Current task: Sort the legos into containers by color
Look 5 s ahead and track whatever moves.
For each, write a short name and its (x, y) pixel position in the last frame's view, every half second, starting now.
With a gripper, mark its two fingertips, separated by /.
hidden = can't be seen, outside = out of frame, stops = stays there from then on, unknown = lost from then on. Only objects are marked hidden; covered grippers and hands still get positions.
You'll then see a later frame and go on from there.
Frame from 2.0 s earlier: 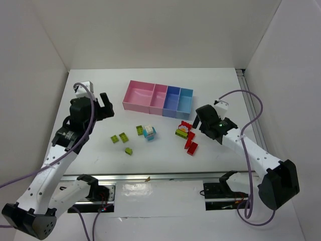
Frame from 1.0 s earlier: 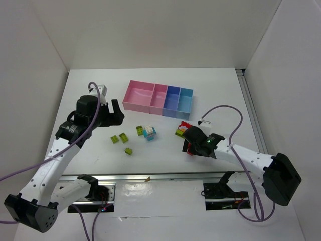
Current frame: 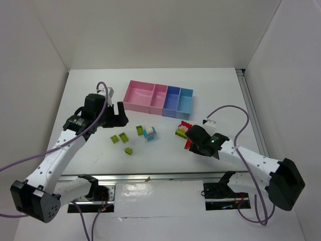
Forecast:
red lego brick: (188, 144) (188, 144) (188, 144) (188, 144) (188, 144) (188, 145) hidden hidden (172, 97) stops
robot's left gripper: (111, 120)/(127, 120) (114, 120)/(130, 118) (118, 121)/(134, 120) (121, 123)/(136, 121) (132, 124)/(148, 127) (130, 119)/(146, 121) (127, 120)/(143, 122) (124, 120)/(141, 123) (119, 123)/(135, 123) (115, 144)/(131, 142) (119, 148)/(134, 146)
robot's right gripper: (193, 148)/(199, 149) (179, 108)/(185, 109) (172, 97)/(178, 98) (170, 96)/(180, 97) (182, 122)/(198, 125) (186, 145)/(192, 147) (178, 121)/(183, 122) (168, 98)/(180, 100) (189, 112)/(201, 115) (192, 142)/(203, 145) (187, 136)/(199, 138)

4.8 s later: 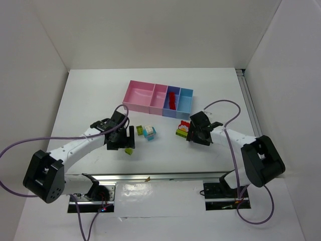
small red lego brick: hidden (193, 136) (196, 133) hidden (172, 98) (172, 96) stops
lime green lego brick: (129, 151) (129, 151) (129, 151) (129, 151) (129, 151) (129, 151) (128, 145) (129, 113) (133, 95) stops
robot's left gripper: (118, 148)/(133, 147) (120, 149)/(135, 146) (120, 149)/(135, 146) (121, 149)/(136, 146) (122, 150)/(136, 147) (123, 150)/(135, 148) (124, 151)/(130, 150) (124, 113)/(130, 111) (129, 90)/(137, 87) (118, 110)/(130, 106) (108, 145)/(117, 138)
robot's right gripper: (189, 140)/(201, 143) (187, 132)/(197, 135) (192, 131)/(200, 133) (180, 101)/(188, 102) (168, 94)/(179, 95) (170, 90)/(183, 92) (177, 96)/(191, 98) (190, 88)/(204, 92) (196, 104)/(210, 108) (195, 105)/(209, 109) (193, 109)/(207, 112)

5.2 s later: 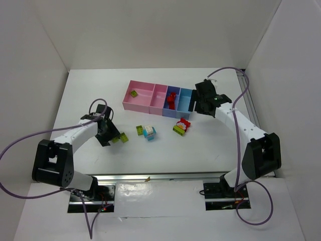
lime green lego brick: (115, 139) (114, 140) hidden (144, 95) (144, 94) (144, 94) (144, 94) (145, 94) (150, 91) stops
lime green lego brick: (123, 137) (123, 137) (123, 137) (123, 137) (123, 137) (124, 137) (128, 129) (135, 95) hidden hidden hidden
robot's left gripper: (109, 144)/(118, 138) (111, 141)/(115, 138) (121, 100)/(126, 98) (129, 97)/(141, 93) (120, 137)/(132, 132) (120, 141)/(130, 136) (124, 131)/(129, 129) (132, 95)/(140, 91) (128, 112)/(139, 108) (131, 130)/(143, 126) (134, 131)/(139, 129)

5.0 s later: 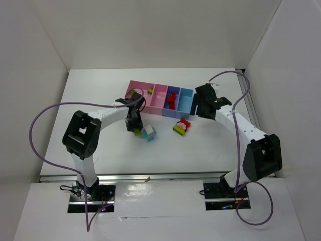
lime green lego brick: (137, 131) (136, 92) (148, 98) (148, 98) hidden hidden hidden hidden (148, 98) (148, 98) hidden
red flower lego on green brick: (182, 127) (182, 127) (182, 127) (182, 127) (182, 127) (182, 127) (184, 126) (188, 126) (188, 127) (195, 125) (196, 125)
robot's left gripper: (134, 131)/(139, 129) (133, 92)/(139, 91) (132, 99)/(145, 95) (136, 98)/(150, 96) (137, 103)/(151, 102) (139, 104)/(152, 103) (140, 104)/(153, 104) (142, 107)/(155, 107) (140, 111)/(153, 111) (141, 111)/(153, 111) (143, 112)/(156, 113)
robot's right gripper: (195, 113)/(209, 116) (194, 114)/(208, 116) (183, 125)/(198, 127) (175, 128)/(189, 131) (180, 133)/(193, 138) (177, 127)/(191, 131) (181, 132)/(195, 136) (187, 136)/(201, 140) (182, 132)/(196, 135) (199, 130)/(212, 136) (190, 119)/(205, 125)

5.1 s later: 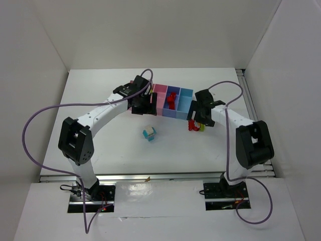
white lego piece: (149, 130) (149, 130) (149, 130) (149, 130) (149, 130) (149, 130) (149, 129) (149, 129) (151, 126) (156, 115) (158, 110)
rounded teal lego piece: (149, 133) (149, 133) (149, 133) (149, 133) (149, 133) (149, 133) (149, 132) (149, 131) (152, 128) (159, 118) (164, 114)
teal lego brick: (150, 138) (150, 138) (150, 138) (150, 138) (150, 138) (150, 137) (150, 137) (150, 136) (153, 132) (161, 123) (170, 118)
robot's left gripper: (143, 114)/(155, 114) (143, 118)/(155, 118) (144, 118)/(158, 119) (142, 126)/(155, 132) (146, 129)/(158, 128) (143, 135)/(154, 133) (144, 133)/(154, 131) (144, 131)/(155, 128) (147, 129)/(153, 127) (152, 108)/(157, 108) (156, 113)/(159, 112)
robot's right gripper: (191, 120)/(205, 125) (185, 128)/(200, 129) (182, 128)/(197, 128) (185, 126)/(201, 127) (187, 126)/(202, 128) (187, 126)/(203, 127) (187, 126)/(203, 127) (187, 126)/(203, 127) (187, 127)/(203, 128) (178, 123)/(192, 124) (170, 111)/(180, 114)

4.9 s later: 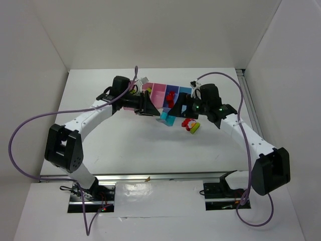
white lego piece: (159, 113) (155, 103) (157, 104) (158, 102) (158, 99) (155, 96) (158, 91) (157, 103) (157, 103) (157, 103) hidden
rounded teal lego piece: (165, 117) (162, 107) (164, 109) (164, 119) (163, 125) (159, 118) stops
teal lego brick: (170, 120) (170, 109) (172, 112) (176, 116) (182, 119) (188, 119) (203, 116) (203, 116) (187, 109) (186, 97) (185, 102)
robot's left gripper: (156, 114)/(159, 114) (154, 106)/(154, 105) (157, 107)/(157, 106) (158, 106)/(158, 104) (156, 101)/(156, 99) (153, 97)/(156, 96) (157, 92)/(161, 91) (152, 97)/(163, 95) (148, 97)/(160, 97) (142, 110)/(156, 109) (149, 116)/(163, 114)
robot's right gripper: (169, 113)/(180, 115) (174, 110)/(181, 111) (170, 111)/(175, 111) (170, 111)/(172, 111) (178, 113)/(180, 114) (185, 114)/(188, 116) (201, 111)/(207, 113) (202, 110)/(207, 113) (184, 104)/(189, 106) (183, 89)/(188, 91) (181, 90)/(192, 92)

